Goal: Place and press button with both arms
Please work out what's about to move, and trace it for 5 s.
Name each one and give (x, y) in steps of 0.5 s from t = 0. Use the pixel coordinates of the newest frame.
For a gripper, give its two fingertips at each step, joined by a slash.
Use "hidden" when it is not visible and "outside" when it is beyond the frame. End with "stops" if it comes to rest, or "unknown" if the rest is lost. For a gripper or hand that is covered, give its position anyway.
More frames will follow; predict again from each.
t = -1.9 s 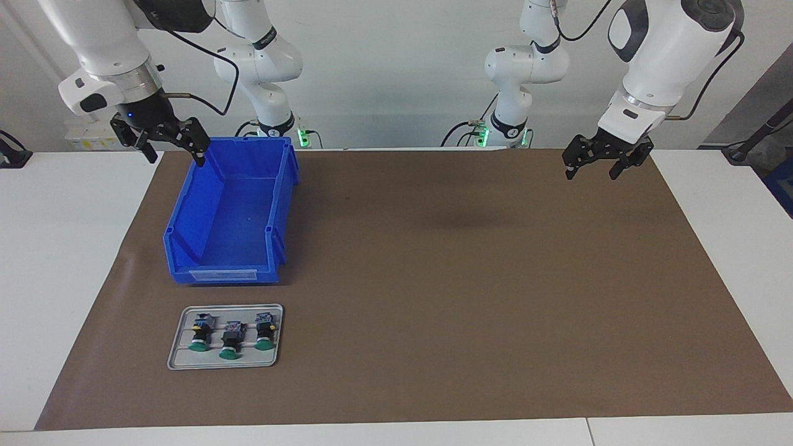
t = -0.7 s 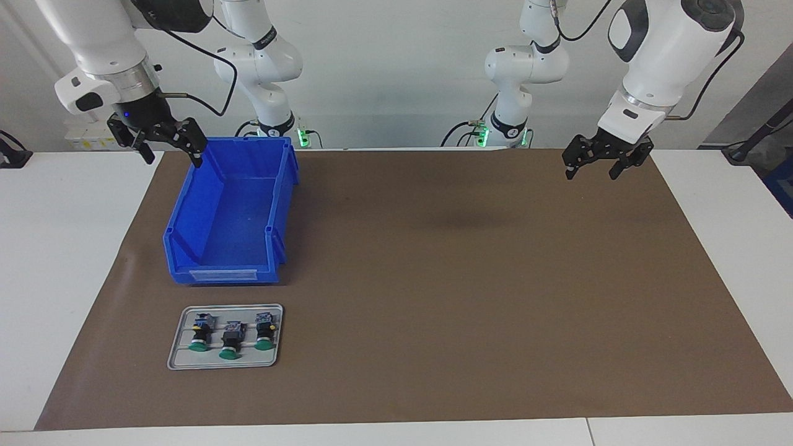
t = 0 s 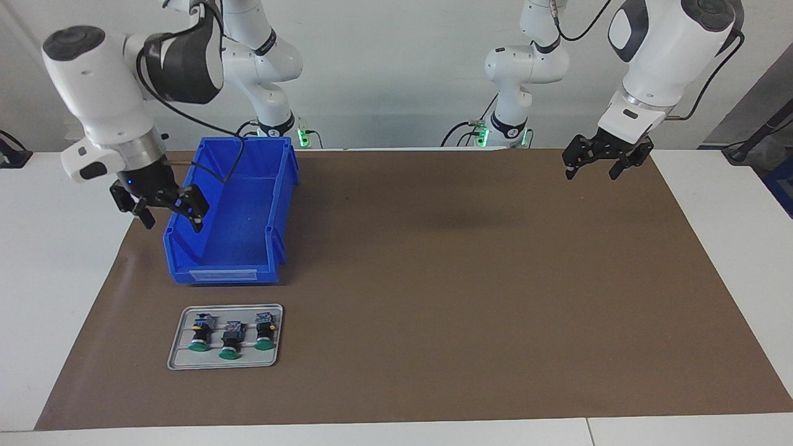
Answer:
green-capped push button: (232, 339) (232, 339) (232, 339) (232, 339) (232, 339) (219, 334) (247, 314) (323, 282) (406, 249) (433, 249) (432, 251)
robot's right gripper: (152, 226)/(197, 230) (187, 323)/(228, 326) (205, 336)/(243, 339) (212, 339)/(245, 341) (222, 339)/(243, 340) (216, 333)/(232, 336) (241, 301)/(247, 314) (344, 270)/(345, 284) (411, 244)/(410, 256) (435, 246)/(436, 257) (434, 247)/(435, 259)

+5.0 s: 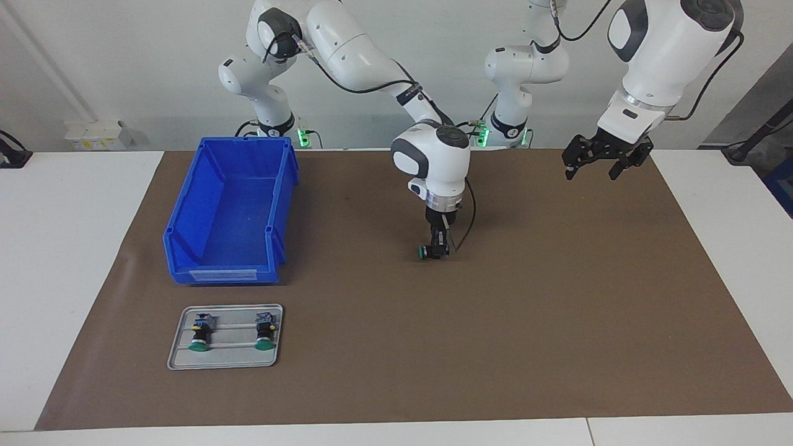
robot's left gripper: (572, 176)/(613, 175) (571, 179)/(613, 180) (529, 195)/(571, 201) (469, 222)/(504, 240) (448, 226)/(470, 251) (427, 230)/(441, 256) (423, 240)/(435, 265) (418, 239)/(428, 263) (417, 241)/(426, 262) (417, 241)/(425, 261) (416, 246)/(421, 258)
robot's right gripper: (434, 247)/(435, 259) (421, 240)/(426, 264) (344, 222)/(355, 247) (243, 212)/(265, 234) (211, 183)/(247, 195) (171, 172)/(210, 180) (148, 146)/(190, 153) (151, 152)/(193, 159) (158, 152)/(201, 159) stops

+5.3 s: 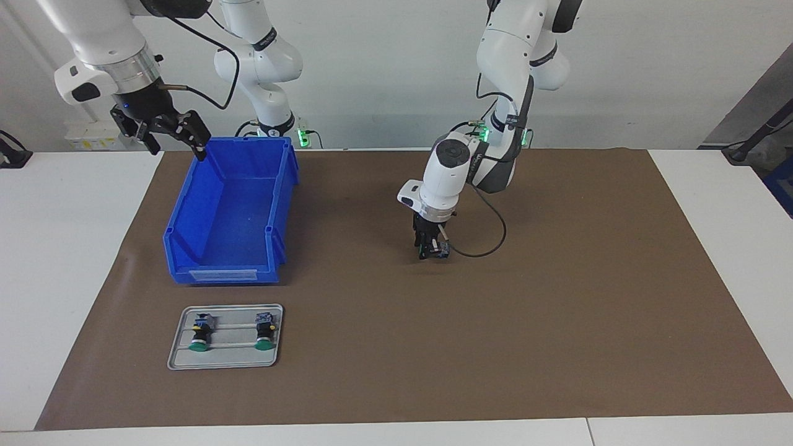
green-capped push button: (434, 250) (436, 250) (453, 261) (478, 257) (503, 253) (507, 245) (509, 240) (510, 240) (502, 239) (481, 238) (456, 238)
robot's left gripper: (417, 247)/(422, 258) (423, 253)/(428, 264) (442, 263)/(450, 275) (465, 262)/(474, 275) (487, 249)/(495, 263) (495, 237)/(501, 251) (497, 232)/(503, 246) (497, 232)/(504, 246) (492, 231)/(498, 244) (465, 228)/(471, 240) (445, 228)/(451, 240)

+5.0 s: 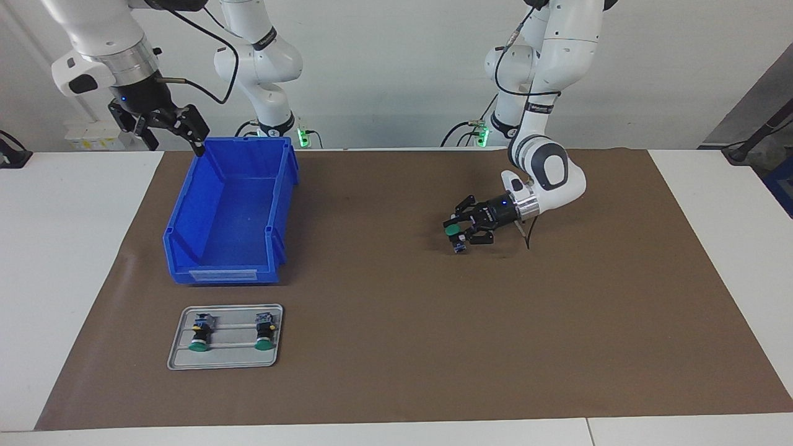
green-capped push button: (456, 238) (445, 235) stops
robot's left gripper: (445, 228)/(451, 240) (434, 225)/(439, 237) (431, 224)/(435, 236) (429, 224)/(433, 236) (429, 224)/(433, 235) (429, 224)/(433, 236) (431, 223)/(437, 239) (432, 219)/(442, 242) (443, 223)/(454, 246) (466, 221)/(477, 247) (489, 207)/(503, 236)

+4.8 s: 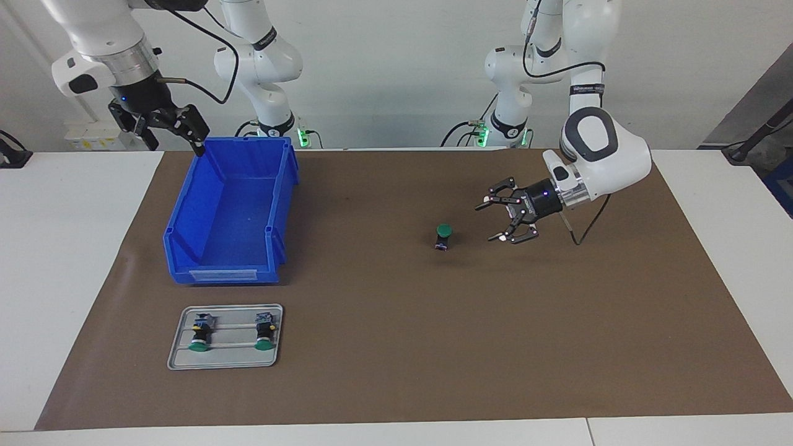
robot's left gripper: (478, 211)/(490, 240) (501, 202)/(517, 230) (513, 199)/(535, 216) (483, 198)/(505, 204) (463, 201)/(464, 201) (458, 223)/(458, 223) (445, 232)/(446, 232) (444, 233)/(445, 233) (444, 235)/(444, 235) (445, 236)/(445, 236) (453, 230)/(453, 230)

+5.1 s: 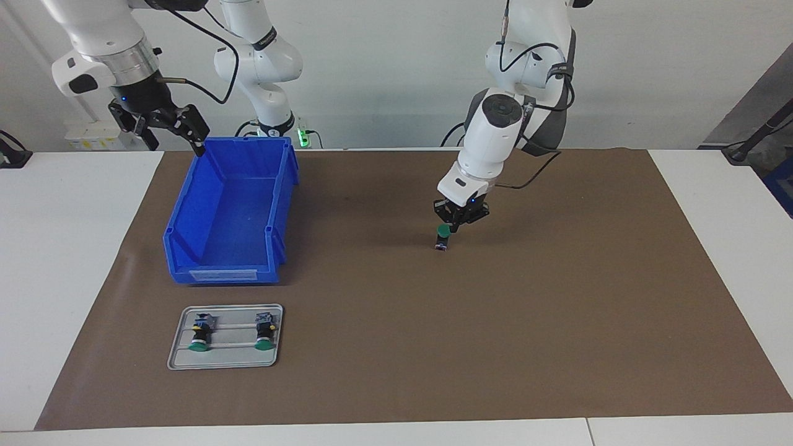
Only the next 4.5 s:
robot's left gripper: (459, 230)/(460, 230) (537, 228)/(542, 228) (589, 196)/(628, 194) (598, 172)/(642, 169) (591, 172)/(634, 170) (583, 172)/(626, 171) (588, 173)/(630, 170) stops
robot's right gripper: (156, 147)/(200, 153) (156, 147)/(200, 153) (156, 147)/(200, 153) (156, 147)/(200, 153) (182, 144)/(227, 146) (300, 178)/(341, 183) (383, 202)/(415, 215) (413, 210)/(443, 223) (422, 204)/(453, 215) (424, 221)/(454, 232)

